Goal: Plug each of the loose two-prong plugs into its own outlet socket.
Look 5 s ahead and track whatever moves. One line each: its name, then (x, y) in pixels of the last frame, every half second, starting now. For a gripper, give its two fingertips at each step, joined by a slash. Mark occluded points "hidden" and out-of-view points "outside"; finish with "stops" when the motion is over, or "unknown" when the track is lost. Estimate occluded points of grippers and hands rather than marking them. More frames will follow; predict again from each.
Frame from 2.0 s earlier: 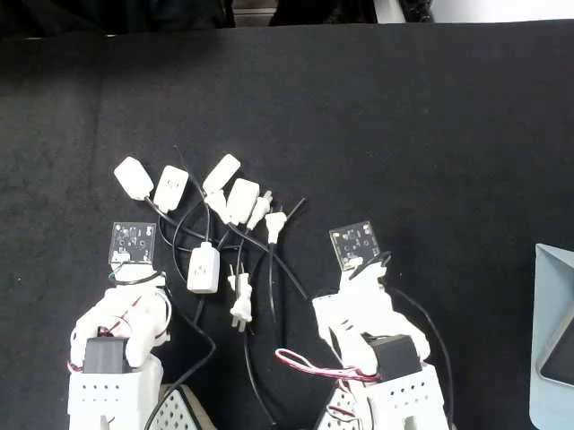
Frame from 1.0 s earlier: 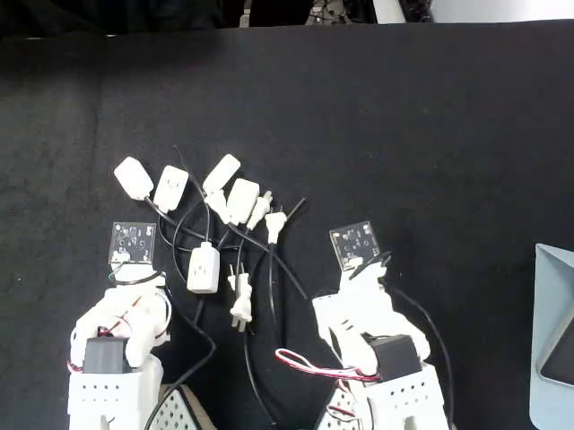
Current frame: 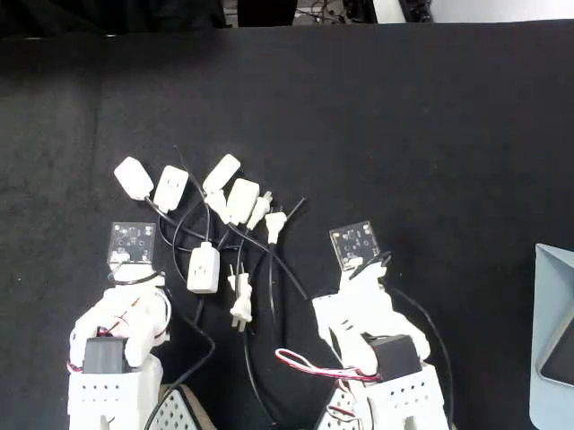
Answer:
white two-prong plug with black cord: (241, 310) (241, 310) (241, 310) (241, 310) (241, 310) (244, 312) (247, 313) (251, 313) (258, 318) (262, 323) (261, 325)
left gripper: (139, 296)/(146, 296) (131, 296)/(138, 295) (128, 296)/(135, 297) (124, 297)/(131, 297) (114, 296)/(121, 296) stops
right gripper: (328, 294)/(335, 291) (328, 294)/(335, 291) (327, 274)/(337, 271) (302, 263)/(322, 254) (252, 295)/(277, 279) (240, 310)/(267, 292) (241, 318)/(268, 299) (244, 318)/(270, 300) (250, 322)/(274, 305) (253, 325)/(274, 311) (252, 322)/(270, 312)

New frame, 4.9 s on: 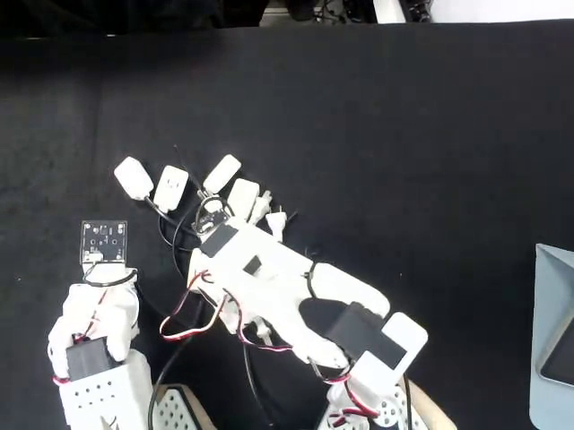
white two-prong plug with black cord: (261, 325) hidden (257, 312) (260, 313) (262, 315) (248, 296) (236, 276) (239, 285) (236, 292) (228, 287) (217, 297)
white two-prong plug with black cord: (213, 205) (211, 203) (209, 202) (209, 202) (209, 202) (202, 200) (195, 198) stops
left gripper: (112, 296)/(119, 296) (112, 296)/(119, 296) (112, 296)/(119, 296) (112, 296)/(119, 296) (112, 296)/(119, 296) (104, 274)/(111, 273) (100, 242)/(106, 240) (156, 202)/(162, 202) (210, 200)/(215, 201) (152, 200)/(160, 200) (181, 204)/(187, 205)
right gripper: (254, 325)/(273, 314) (244, 311)/(260, 300) (248, 314)/(265, 303) (251, 316)/(267, 305) (253, 318)/(269, 307) (243, 302)/(257, 292) (233, 286)/(247, 276) (235, 294)/(249, 282) (234, 301)/(246, 289) (226, 296)/(239, 284) (216, 306)/(228, 295)

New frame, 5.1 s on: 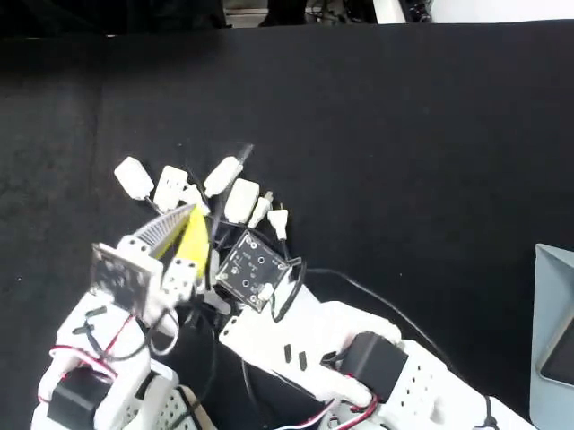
white two-prong plug with black cord: (215, 299) (226, 268) (246, 214) (256, 197) (299, 183) (316, 177) (316, 177) (316, 177) (305, 181) (270, 190) (232, 195)
white outlet socket with black cord: (241, 201) (241, 201) (241, 201) (241, 201) (241, 201) (241, 202) (236, 205) (231, 212) (229, 215) stops
white outlet socket with black cord: (204, 269) (204, 269) (204, 269) (204, 269) (204, 269) (204, 269) (195, 270) (180, 272) (169, 274) stops
left gripper: (192, 205)/(197, 206) (167, 205)/(172, 206) (125, 204)/(131, 204) (139, 213)/(145, 213) (188, 194)/(212, 202) (218, 191)/(250, 202) (222, 196)/(253, 211) (221, 210)/(245, 226) (201, 223)/(215, 230) (164, 235)/(172, 235) (158, 244)/(166, 242)
right gripper: (214, 309)/(226, 298) (222, 277)/(236, 267) (237, 222)/(254, 214) (248, 205)/(265, 197) (288, 187)/(305, 188) (304, 180)/(321, 185) (304, 180)/(321, 185) (304, 180)/(321, 185) (295, 184)/(312, 187) (261, 196)/(279, 193) (224, 201)/(241, 197)

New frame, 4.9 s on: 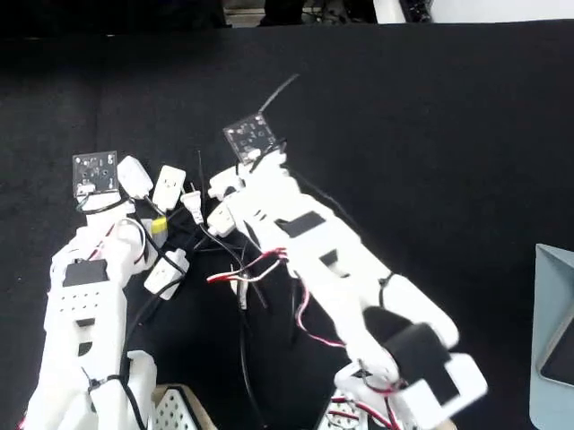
white two-prong plug with black cord: (233, 195) (226, 195) (225, 199) (223, 202) (231, 206) (239, 209) (246, 211) hidden hidden (245, 190) (247, 194)
right gripper: (225, 201)/(242, 197) (220, 201)/(236, 195) (219, 205)/(235, 198) (218, 209)/(233, 202) (225, 212)/(241, 205) (232, 215)/(248, 208) (239, 217)/(255, 210) (232, 207)/(248, 200) (235, 204)/(251, 198) (236, 198)/(253, 194) (238, 201)/(255, 197)

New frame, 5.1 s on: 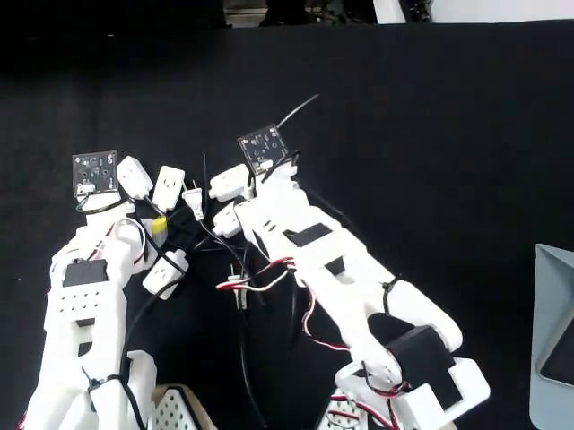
white two-prong plug with black cord: (248, 194) (246, 192) (246, 201) (242, 207) hidden (270, 162) (314, 114) (352, 94) (352, 99) stops
white two-prong plug with black cord: (194, 202) (194, 202) (194, 202) (194, 202) (195, 201) (197, 193) (197, 184) stops
white outlet socket with black cord: (231, 182) (231, 182) (231, 183) (231, 184) (232, 183) (252, 162) (297, 125) (334, 104) (335, 110) stops
white outlet socket with black cord: (233, 217) (233, 217) (234, 219) (234, 221) (237, 217) (237, 199) (232, 183) stops
white outlet socket with black cord: (165, 274) (165, 274) (164, 275) (164, 277) (164, 278) (167, 273) (173, 267) stops
right gripper: (239, 202)/(256, 198) (237, 199)/(254, 195) (238, 208)/(255, 203) (235, 213)/(251, 206) (238, 206)/(254, 198) (262, 169)/(278, 163) (305, 119)/(322, 118) (342, 99)/(359, 102) (335, 111)/(365, 116) (278, 219)/(305, 211) (280, 227)/(300, 219)

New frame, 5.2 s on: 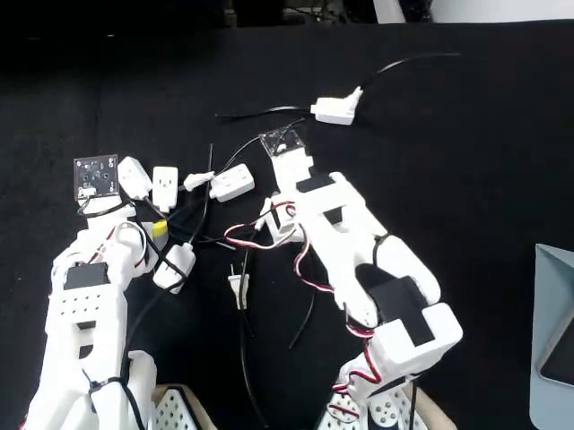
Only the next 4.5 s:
white two-prong plug with black cord: hidden hidden hidden hidden hidden hidden hidden (353, 273) (339, 270) (342, 268)
right gripper: (281, 230)/(299, 223) (287, 227)/(302, 220) (323, 197)/(337, 202) (346, 213)/(354, 222) (365, 240)/(366, 252) (379, 263)/(374, 276) (369, 263)/(361, 275) (358, 264)/(348, 275) (341, 261)/(330, 272) (345, 259)/(334, 270)

